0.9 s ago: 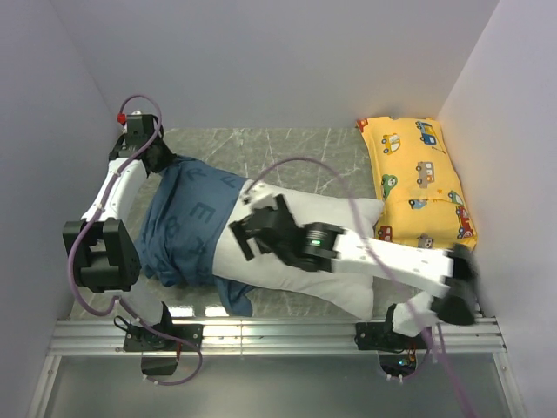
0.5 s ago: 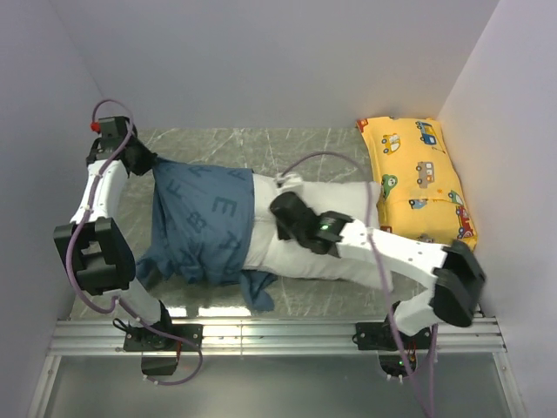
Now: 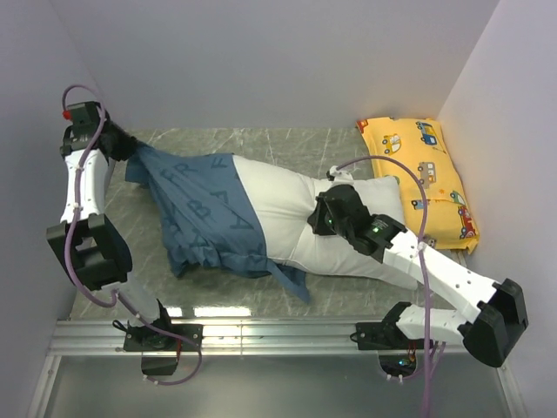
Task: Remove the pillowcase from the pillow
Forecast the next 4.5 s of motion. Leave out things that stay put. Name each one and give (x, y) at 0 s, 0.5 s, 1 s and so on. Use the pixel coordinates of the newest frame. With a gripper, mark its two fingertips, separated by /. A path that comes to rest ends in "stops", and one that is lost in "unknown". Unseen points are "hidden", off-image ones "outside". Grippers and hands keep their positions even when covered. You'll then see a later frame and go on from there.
white pillow: (305, 223) (301, 218) (299, 212) (301, 212) (301, 221) (307, 215) (296, 199) (283, 185) (278, 192) (274, 198)
blue pillowcase: (210, 215) (210, 224) (211, 218) (206, 214) (186, 211) (176, 215) (178, 229) (179, 238) (180, 239) (182, 241)
robot's left gripper: (139, 148)/(142, 144) (179, 167)/(202, 156) (179, 218)/(200, 209) (177, 211)/(177, 211) (132, 193)/(132, 193) (125, 192)/(125, 192) (131, 199)/(131, 199) (147, 197)/(148, 196) (141, 184)/(157, 168) (176, 184)/(196, 176)
robot's right gripper: (311, 220)/(311, 220) (297, 206)/(297, 206) (291, 192)/(291, 192) (293, 192)/(293, 192) (309, 190)/(309, 190) (325, 181)/(325, 181) (318, 168)/(318, 168) (316, 132)/(316, 132) (297, 148)/(297, 148) (250, 179)/(262, 181)

